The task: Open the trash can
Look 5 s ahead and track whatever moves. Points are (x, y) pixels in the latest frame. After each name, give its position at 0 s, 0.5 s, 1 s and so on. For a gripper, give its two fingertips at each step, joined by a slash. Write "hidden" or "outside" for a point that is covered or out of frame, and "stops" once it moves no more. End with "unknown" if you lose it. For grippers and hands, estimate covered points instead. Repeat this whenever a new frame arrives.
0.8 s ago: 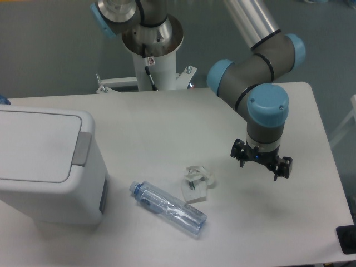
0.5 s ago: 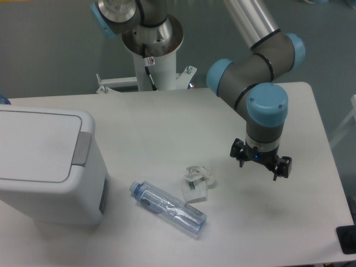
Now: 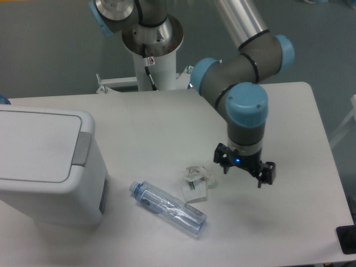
gripper: (259, 187)/(227, 174) (212, 193)/(177, 185) (172, 175)/(130, 170) (124, 169)/(80, 160) (124, 167)/(80, 159) (126, 162)/(83, 155) (126, 163)/(84, 156) (126, 164)/(84, 157) (126, 163)/(83, 156) (167, 169)/(123, 165) (268, 175)/(228, 175)

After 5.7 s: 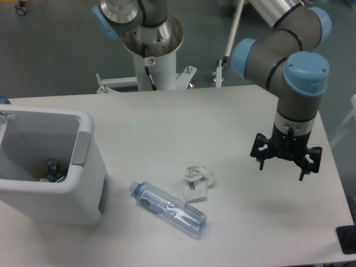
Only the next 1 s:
gripper: (300, 179)/(264, 169) (290, 176)/(256, 164) (284, 178)/(251, 165)

